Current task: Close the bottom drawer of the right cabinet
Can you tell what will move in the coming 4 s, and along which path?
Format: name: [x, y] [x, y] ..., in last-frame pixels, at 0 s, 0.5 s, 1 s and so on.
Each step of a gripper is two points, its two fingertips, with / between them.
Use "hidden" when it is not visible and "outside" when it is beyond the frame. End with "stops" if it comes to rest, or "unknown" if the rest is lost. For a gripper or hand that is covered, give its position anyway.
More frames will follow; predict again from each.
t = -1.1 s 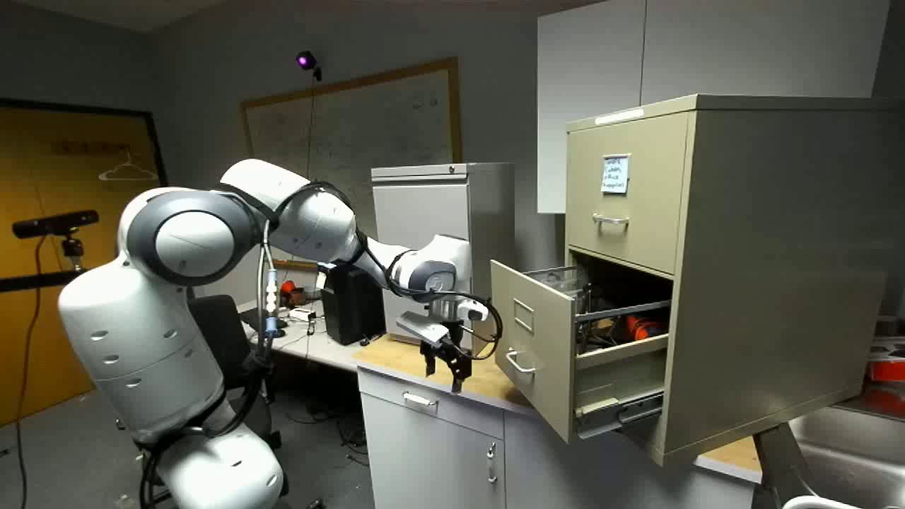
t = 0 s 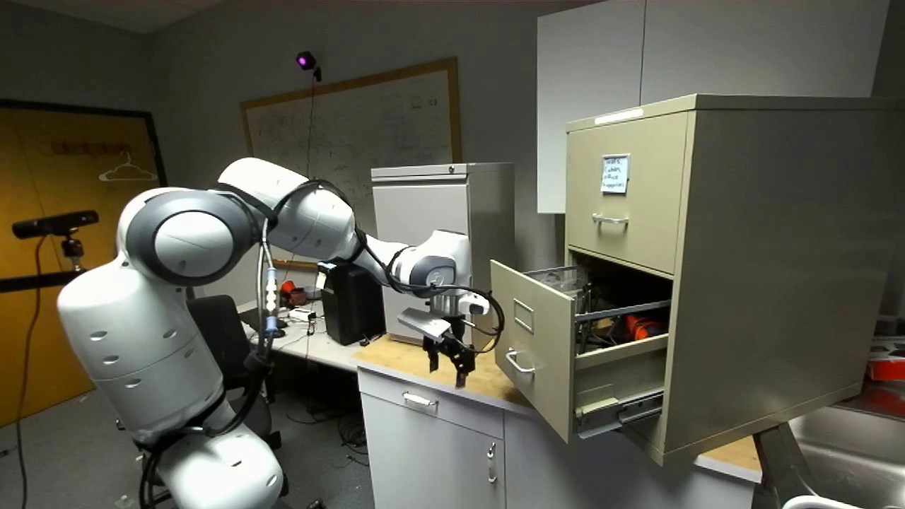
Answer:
beige metal file drawer: [574, 349] [576, 349] [578, 348] [583, 347] [599, 341] [612, 335] stops
gripper: [460, 386]/[435, 371] [471, 365]/[448, 354] [488, 327]/[481, 326] [514, 313]/[514, 313] [554, 315]/[554, 315] [587, 312]/[587, 312] [600, 312]/[600, 312] [612, 325]/[611, 325] [624, 336]/[623, 336]

